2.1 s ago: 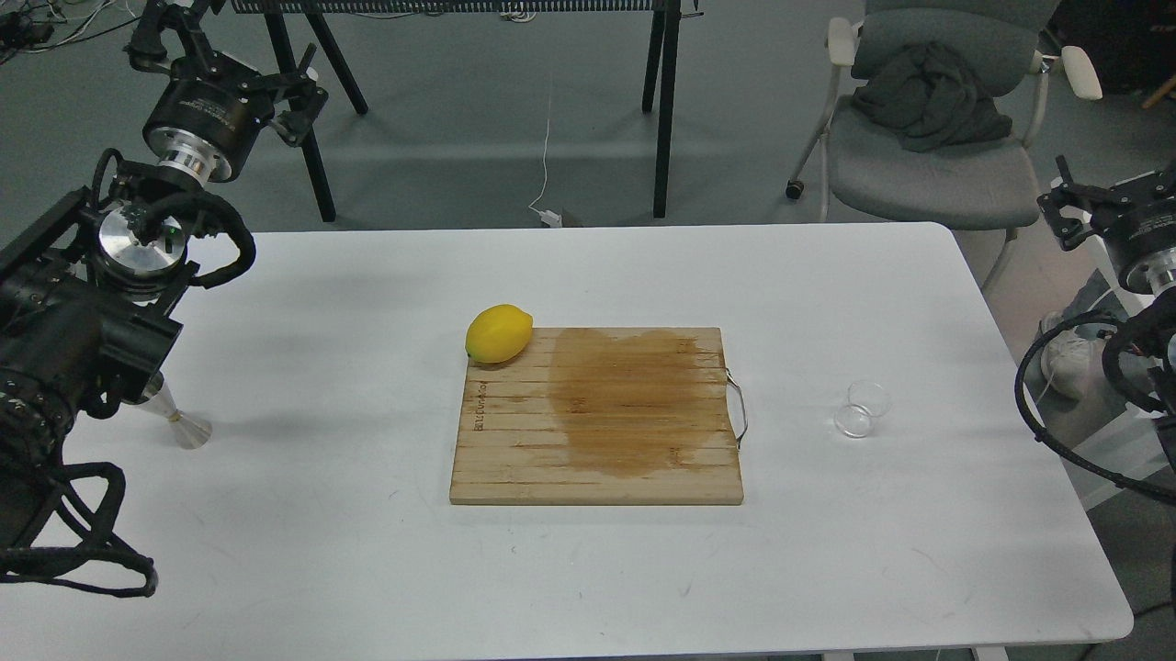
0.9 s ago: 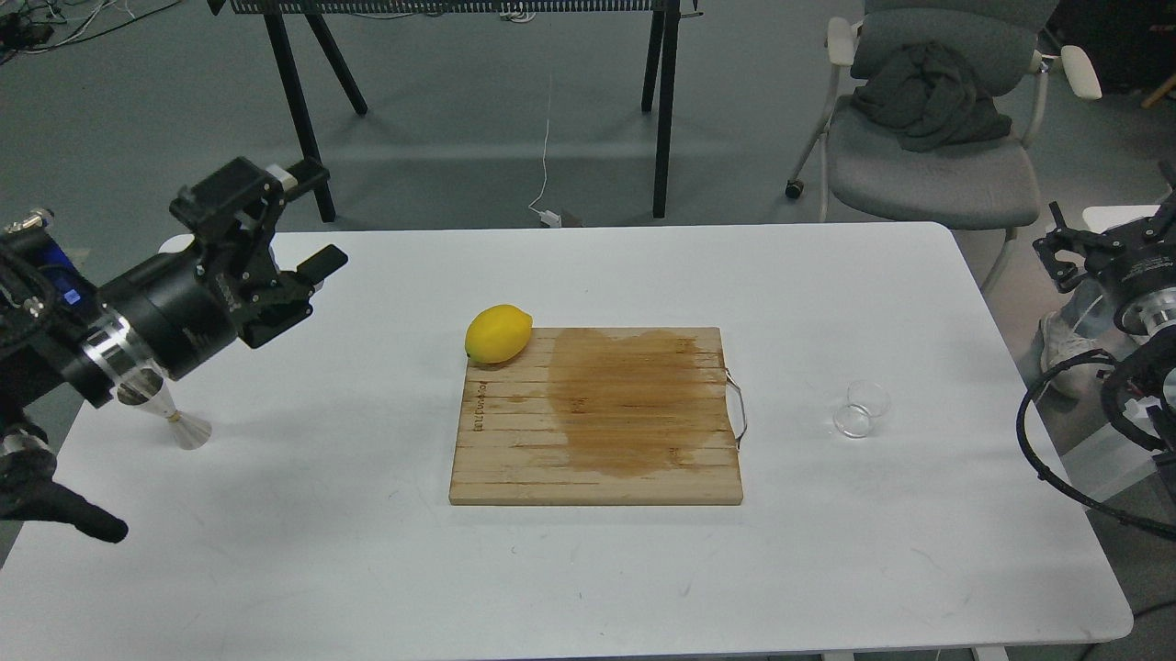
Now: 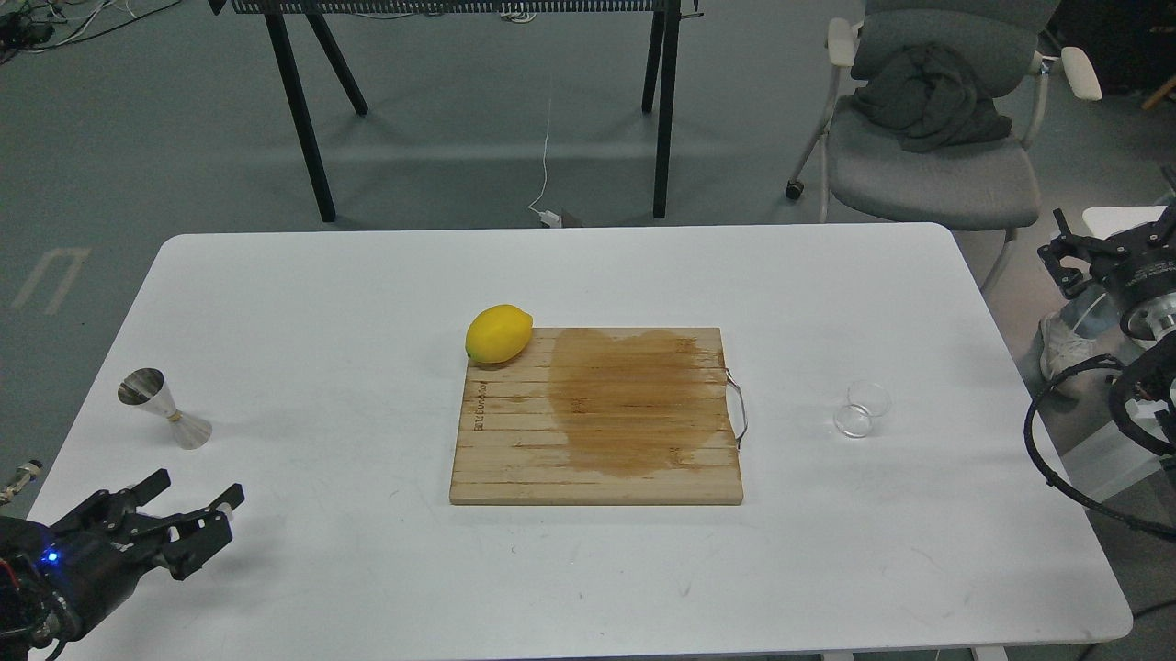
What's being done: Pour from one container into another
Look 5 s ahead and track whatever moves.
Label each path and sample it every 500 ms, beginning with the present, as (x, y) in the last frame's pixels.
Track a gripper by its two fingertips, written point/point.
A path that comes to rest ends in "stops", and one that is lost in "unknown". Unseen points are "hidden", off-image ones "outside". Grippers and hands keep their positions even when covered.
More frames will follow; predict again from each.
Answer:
steel jigger: (164, 408) (164, 408) (162, 408) (159, 408) (156, 408) (193, 306) (273, 172) (488, 237) (619, 353) (608, 371) (608, 377)
robot's left gripper: (235, 493)/(165, 477) (188, 436)/(122, 436) (192, 412)/(129, 417) (200, 403)/(157, 406) (183, 394)/(158, 396) (191, 386)/(179, 387) (291, 170)/(283, 168) (615, 258)/(613, 254) (625, 369)/(622, 365) (620, 379)/(615, 373) (621, 389)/(614, 378)
robot's right gripper: (1166, 169)/(1065, 206) (1174, 165)/(1073, 204) (1174, 167)/(1074, 205) outside/(1075, 207) outside/(1081, 206) outside/(1087, 205) outside outside outside outside outside

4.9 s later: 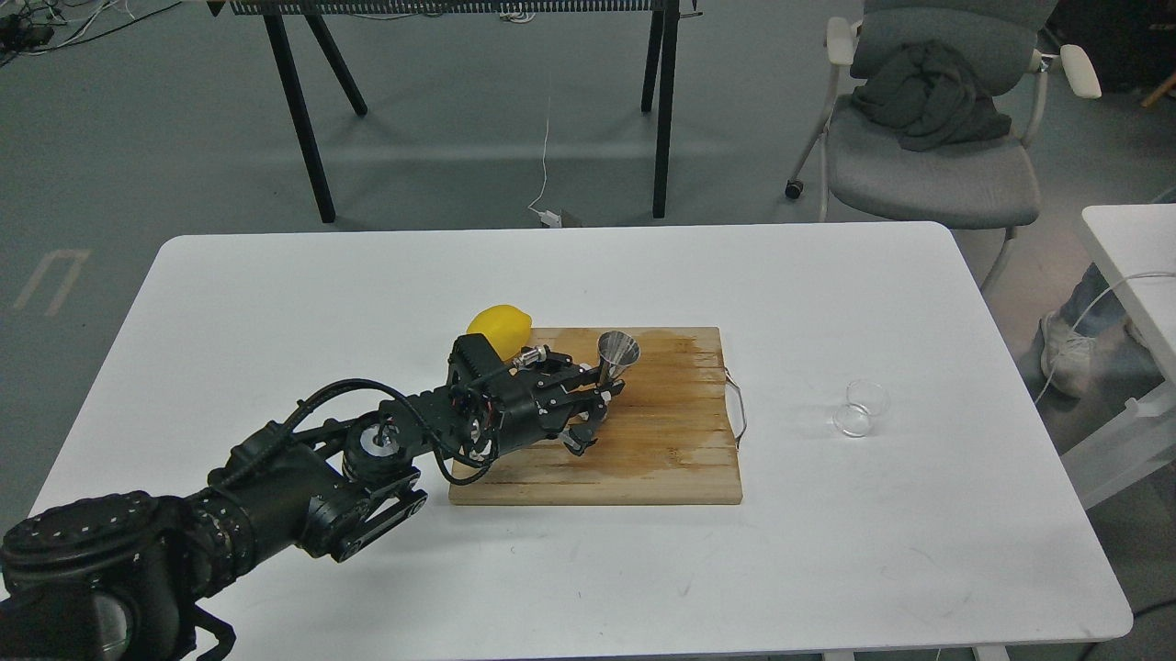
steel jigger: (608, 376) (604, 383) (588, 391) stops
robot's left gripper: (621, 387)/(614, 377) (620, 396)/(608, 379) (623, 411)/(599, 378) (619, 431)/(589, 387) (572, 439)/(541, 390) (501, 290)/(451, 262) (287, 23)/(329, 97) (190, 53)/(277, 116) (221, 71)/(306, 127) (222, 78)/(306, 135) (209, 88)/(292, 144)
robot's right gripper: outside outside outside outside outside outside outside/(1148, 294) outside/(1126, 332) (1095, 388)/(1004, 410) (966, 426)/(887, 438) (933, 425)/(859, 437)

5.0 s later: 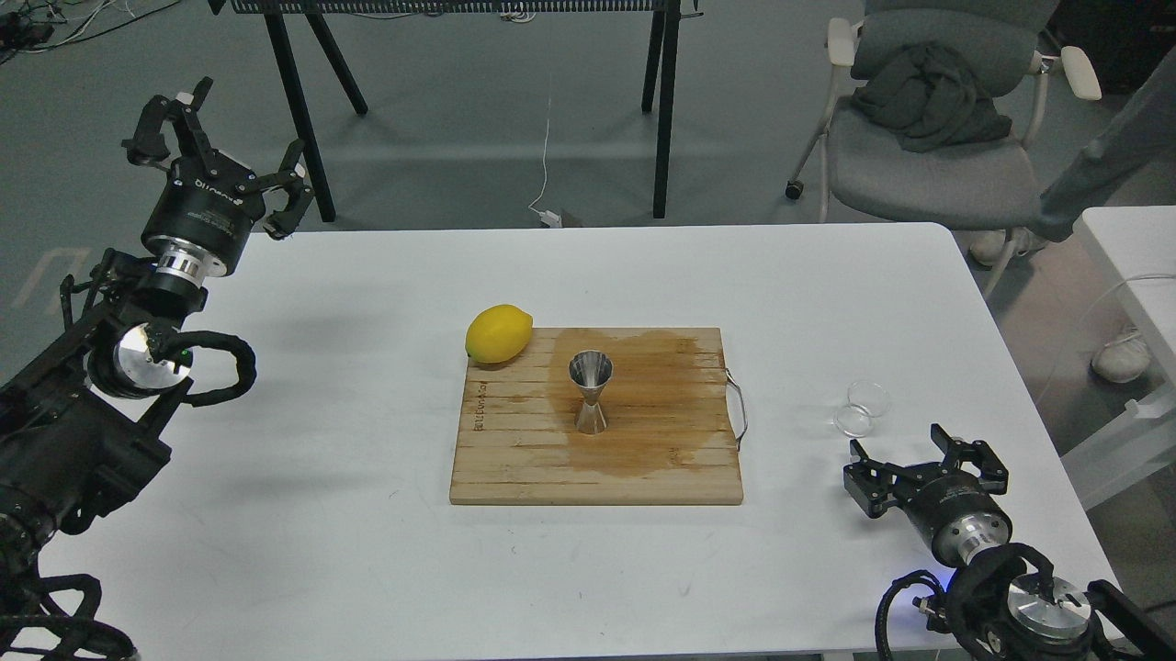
small clear glass cup: (862, 409) (862, 409) (862, 409) (857, 408) (840, 393) (797, 337) (717, 306) (661, 297) (628, 290) (618, 305) (606, 307)
robot's left gripper: (209, 88)/(293, 143) (197, 84)/(283, 139) (197, 86)/(283, 140) (198, 88)/(284, 142) (195, 86)/(282, 141) (186, 84)/(273, 139) (175, 98)/(263, 151) (176, 103)/(263, 155) (179, 108)/(266, 159) stops
robot's right gripper: (933, 426)/(859, 438) (924, 408)/(851, 419) (891, 400)/(823, 412) (867, 402)/(820, 411) (852, 390)/(826, 396) (827, 320)/(800, 332) (697, 285)/(674, 306) (656, 282)/(639, 306) (638, 265)/(624, 291) (626, 275)/(619, 302) (622, 274)/(620, 300)

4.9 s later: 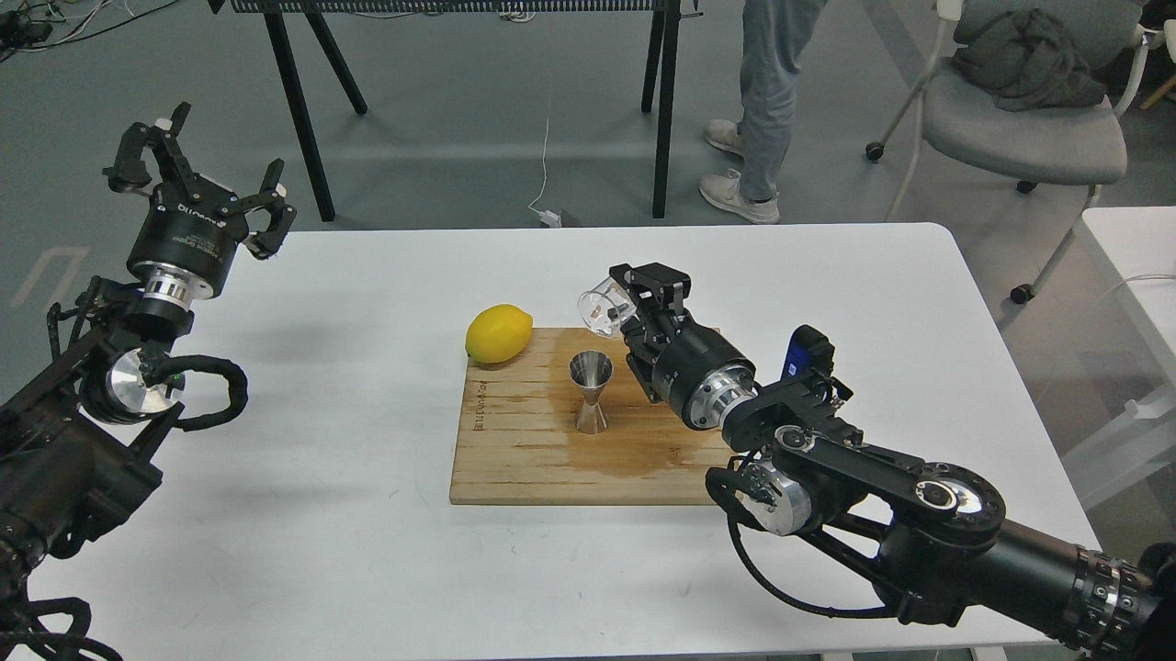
small clear glass cup: (606, 307) (604, 310) (601, 313) (596, 314) (591, 315) (586, 323) (584, 330) (662, 266) (771, 252) (856, 331) (886, 393)
robot's right gripper: (617, 274)/(616, 300) (620, 281)/(622, 306) (607, 282)/(612, 305) (597, 276)/(604, 297) (593, 279)/(602, 298) (578, 294)/(591, 310) (573, 308)/(587, 322) (667, 229)/(673, 251) (786, 215)/(767, 242) (889, 313)/(861, 322) (894, 385)/(868, 390)

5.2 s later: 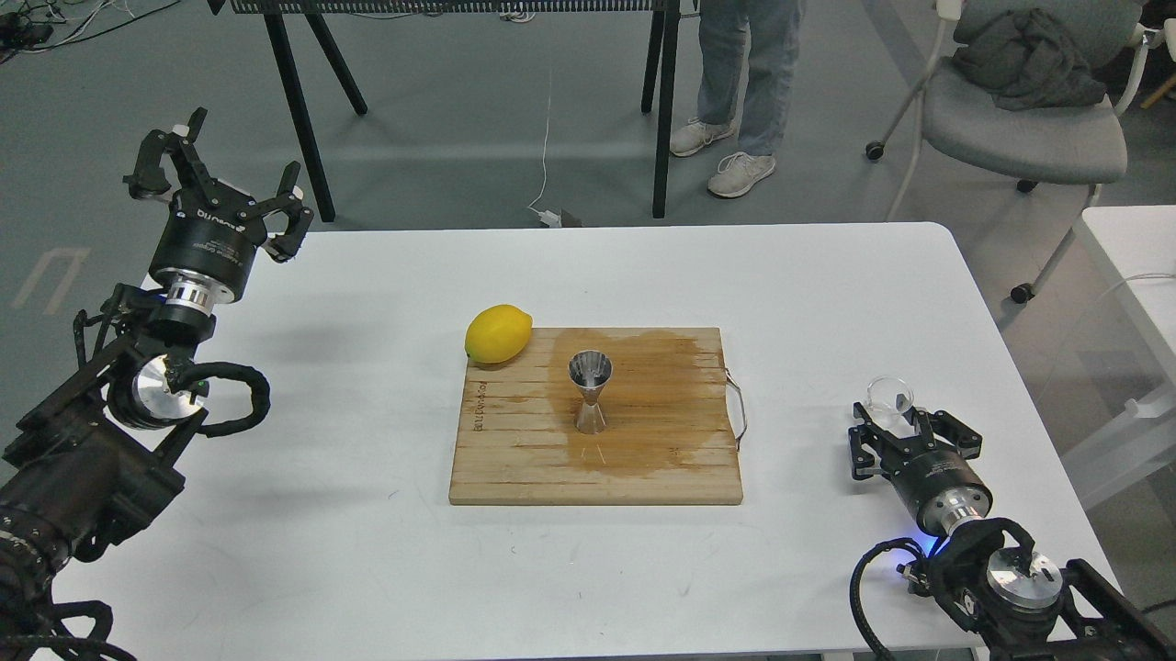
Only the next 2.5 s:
robot's left gripper: (203, 116)/(289, 165) (211, 102)/(297, 151) (207, 100)/(294, 150) (207, 99)/(294, 150) (196, 86)/(285, 137) (181, 49)/(273, 105)
robot's right gripper: (896, 395)/(869, 400) (898, 402)/(864, 407) (905, 400)/(855, 408) (915, 399)/(846, 411) (959, 391)/(881, 407) (1071, 121)/(961, 168)

